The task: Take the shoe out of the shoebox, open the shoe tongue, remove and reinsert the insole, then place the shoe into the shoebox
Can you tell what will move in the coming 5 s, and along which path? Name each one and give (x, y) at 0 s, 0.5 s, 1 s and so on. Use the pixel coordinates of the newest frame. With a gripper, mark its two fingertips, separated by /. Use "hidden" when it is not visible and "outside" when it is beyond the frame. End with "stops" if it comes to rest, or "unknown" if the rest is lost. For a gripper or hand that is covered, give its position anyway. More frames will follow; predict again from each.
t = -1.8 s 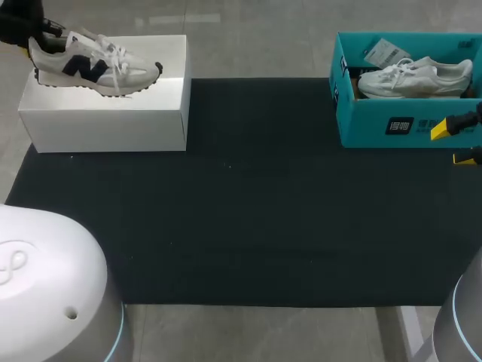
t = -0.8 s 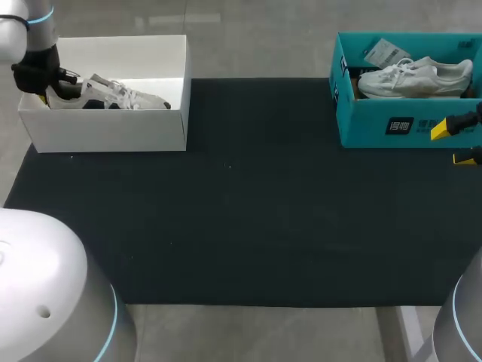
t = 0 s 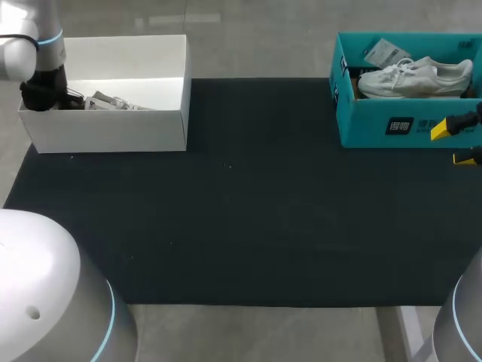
left gripper: (50, 120)/(63, 118) (41, 103)/(79, 110) (37, 72)/(76, 73) (34, 48)/(75, 48) (34, 41)/(75, 41) stops
right gripper: (432, 138)/(454, 161) (432, 138)/(454, 161) (432, 138)/(454, 161) (436, 136)/(459, 157) (456, 111)/(474, 128) (467, 78)/(480, 90) (466, 55)/(480, 62) (464, 47)/(480, 52) stops

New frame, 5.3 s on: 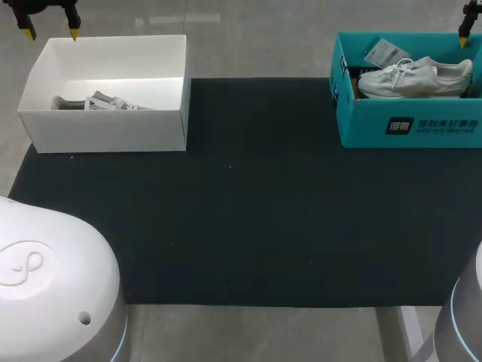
plain white sneaker: (416, 81) (416, 81) (416, 81) (416, 81) (416, 81) (415, 81) (415, 79) (419, 71) (423, 51) (423, 27) (418, 16)
right gripper: (462, 48)/(480, 51) (459, 56)/(480, 59) (456, 63)/(480, 66) (450, 72)/(480, 76) (447, 78)/(480, 83) (452, 81)/(475, 85) (461, 81)/(473, 85) (468, 75)/(478, 79) (475, 53)/(480, 56) (478, 25)/(480, 29) (474, 12)/(480, 16)

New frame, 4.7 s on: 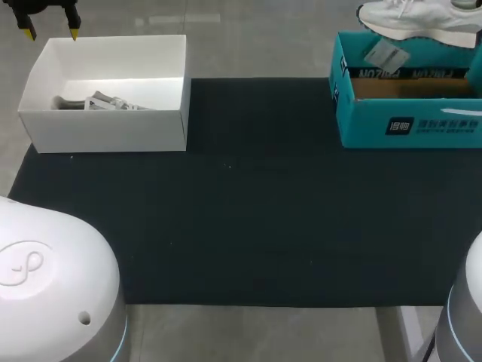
plain white sneaker: (422, 18) (415, 14) (397, 17) (367, 36) (351, 51) (350, 56) (331, 79) (301, 112) (289, 139) (280, 158) (272, 181)
right gripper: (477, 14)/(480, 17) (471, 11)/(480, 14) (457, 16)/(471, 20) (429, 35)/(444, 40) (414, 51)/(429, 55) (415, 52)/(430, 57) (397, 76)/(412, 81) (369, 111)/(384, 115) (358, 137)/(373, 141) (350, 157)/(365, 161) (340, 180)/(354, 184)

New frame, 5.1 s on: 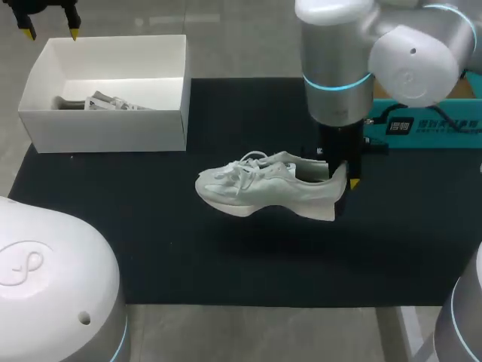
plain white sneaker: (271, 186) (274, 205) (281, 215) (285, 217) stops
right gripper: (337, 185)/(352, 189) (334, 200)/(349, 204) (339, 212)/(355, 216) (335, 210)/(363, 211) (325, 191)/(370, 193) (326, 180)/(373, 180) (327, 168)/(376, 167) (334, 169)/(379, 159) (351, 187)/(385, 157) (366, 199)/(383, 161) (380, 199)/(384, 157)

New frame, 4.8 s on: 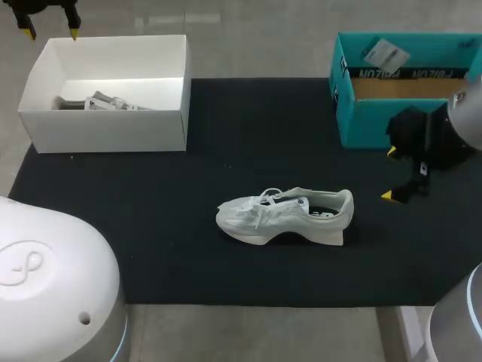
left gripper: (34, 41)/(75, 41) (34, 41)/(75, 41) (34, 41)/(75, 41) (34, 41)/(75, 41) (34, 41)/(75, 41) (34, 41)/(75, 41) (34, 41)/(75, 41) (34, 41)/(75, 41) (36, 43)/(75, 41) (44, 52)/(79, 42) (53, 62)/(83, 42)
right gripper: (381, 197)/(387, 155) (379, 202)/(380, 160) (376, 213)/(376, 172) (362, 223)/(361, 185) (341, 226)/(339, 192) (326, 232)/(327, 197) (325, 233)/(326, 199) (323, 234)/(325, 201) stops

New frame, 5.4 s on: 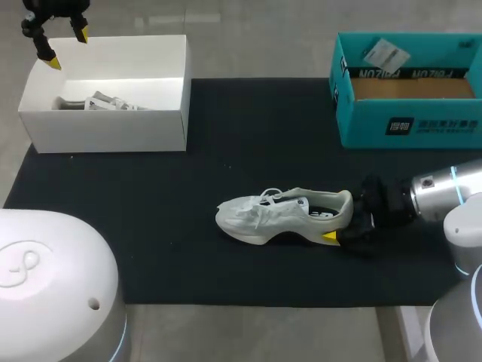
left gripper: (60, 70)/(86, 43) (107, 83)/(118, 56) (170, 104)/(158, 80) (224, 132)/(193, 111) (234, 146)/(204, 121) (239, 150)/(203, 129) (260, 173)/(213, 161) (296, 191)/(249, 178) (312, 198)/(266, 186) (323, 202)/(277, 191) (330, 204)/(286, 191)

